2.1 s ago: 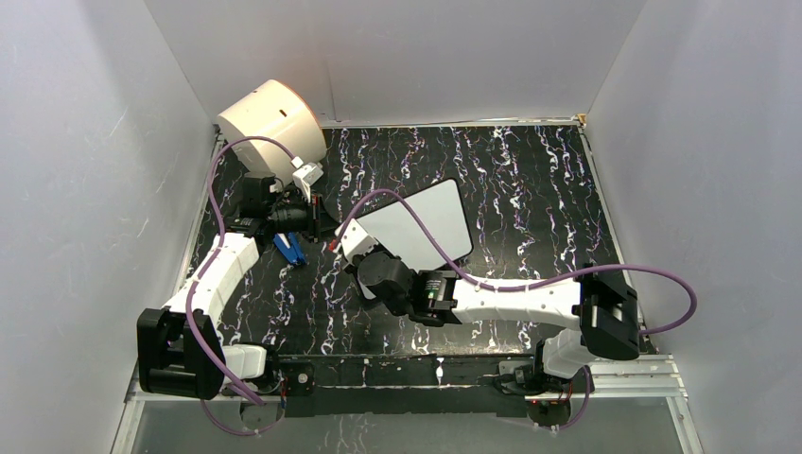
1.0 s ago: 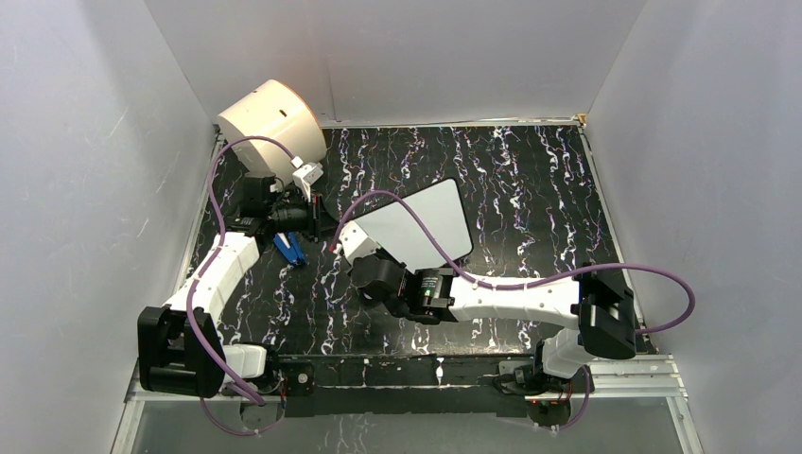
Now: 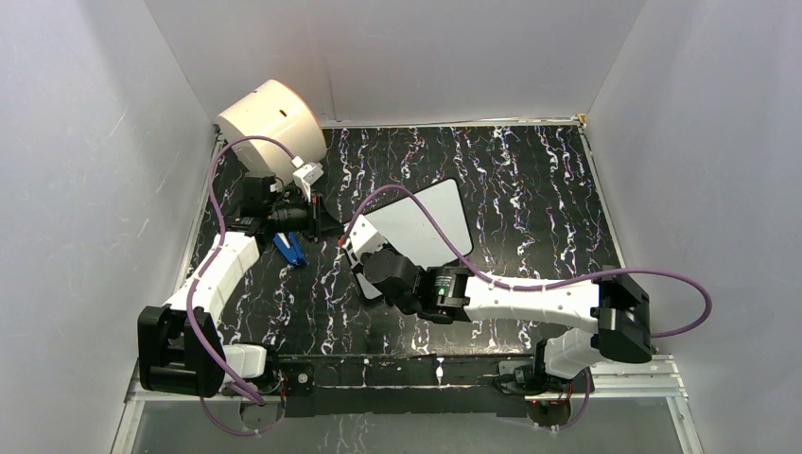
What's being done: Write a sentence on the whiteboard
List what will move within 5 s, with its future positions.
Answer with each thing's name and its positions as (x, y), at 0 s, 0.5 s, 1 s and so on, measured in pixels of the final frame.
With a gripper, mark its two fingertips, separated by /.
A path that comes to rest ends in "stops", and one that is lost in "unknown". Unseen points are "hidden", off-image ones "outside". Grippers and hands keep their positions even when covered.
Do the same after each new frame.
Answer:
robot's right gripper: (369, 252)/(371, 250) (368, 249)/(370, 247) (369, 252)/(371, 250) (369, 253)/(371, 251) (368, 254)/(370, 252) (371, 251)/(374, 249) (374, 251)/(376, 249) (378, 247)/(380, 245) (383, 248)/(385, 246) (391, 247)/(393, 245) (392, 244)/(394, 242)

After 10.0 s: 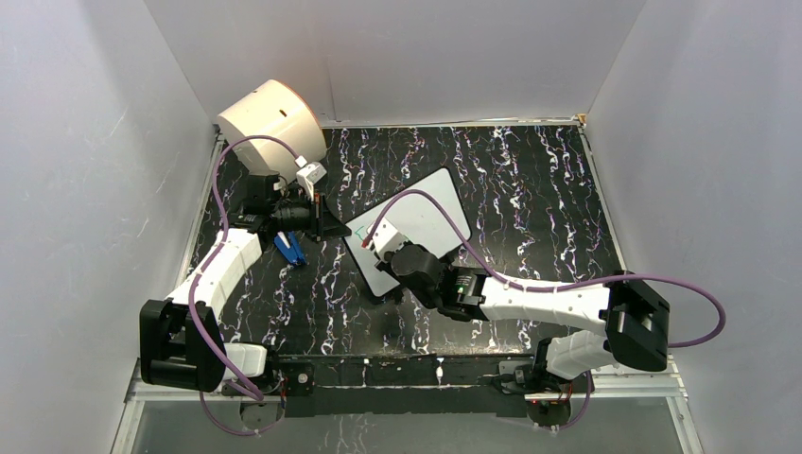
green marker: (377, 253) (380, 249) (381, 250) (384, 247) (387, 243) stops

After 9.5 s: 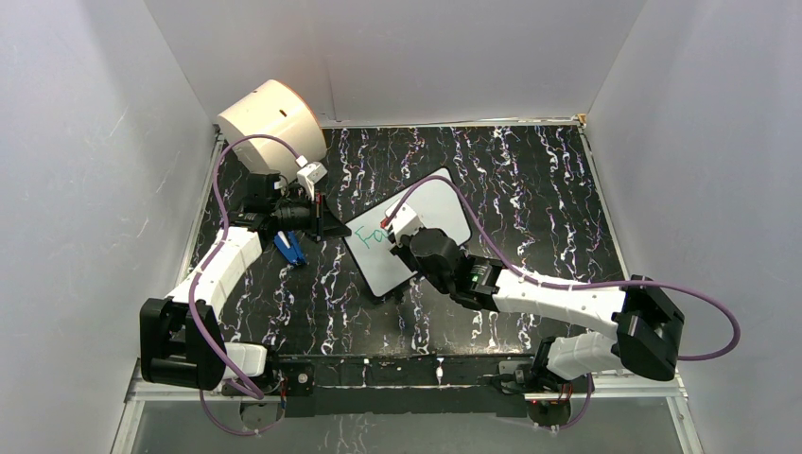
robot's right gripper: (399, 237)/(401, 235) (403, 232)/(405, 230) (403, 231)/(405, 229) (401, 230)/(403, 228) (400, 232)/(402, 230) (404, 237)/(406, 235) (406, 237)/(409, 235) (408, 231)/(410, 229) (408, 224)/(410, 222) stops

